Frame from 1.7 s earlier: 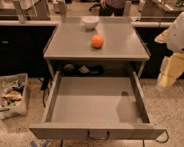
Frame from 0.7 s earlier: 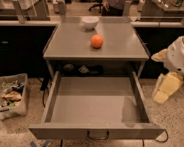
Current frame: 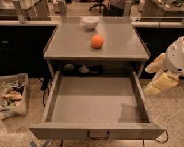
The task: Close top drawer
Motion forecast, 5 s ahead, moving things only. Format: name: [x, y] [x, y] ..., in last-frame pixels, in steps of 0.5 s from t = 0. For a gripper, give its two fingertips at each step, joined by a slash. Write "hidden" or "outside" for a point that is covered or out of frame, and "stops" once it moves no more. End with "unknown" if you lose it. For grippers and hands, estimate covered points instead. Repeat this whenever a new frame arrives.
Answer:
robot gripper with yellow fingers: [145, 70]/[145, 92] [145, 77]/[145, 85] [144, 91]/[145, 95] [143, 109]/[143, 112] [142, 126]/[142, 129] [136, 137]/[136, 138] [129, 146]/[129, 146] [127, 146]/[127, 146] [122, 144]/[122, 146] [117, 138]/[117, 141] [113, 132]/[114, 135]

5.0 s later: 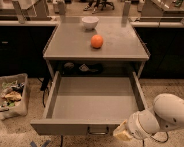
grey drawer with metal handle: [97, 100] [97, 93] [97, 91] [97, 90] [97, 88] [96, 86] [96, 84] [96, 82] [96, 81] [96, 78] [96, 75]
black bundle with white tag: [83, 68] [84, 63] [84, 61] [84, 61] [84, 59] hidden hidden hidden hidden hidden hidden
robot gripper with yellow fingers: [113, 132]/[114, 135] [113, 125]/[113, 128] [112, 121]/[113, 124] [112, 117]/[112, 120] [112, 112]/[112, 114] [112, 108]/[112, 110] [113, 105]/[113, 107] [113, 101]/[113, 103] [112, 96]/[112, 98] [112, 91]/[113, 93] [113, 87]/[113, 89]

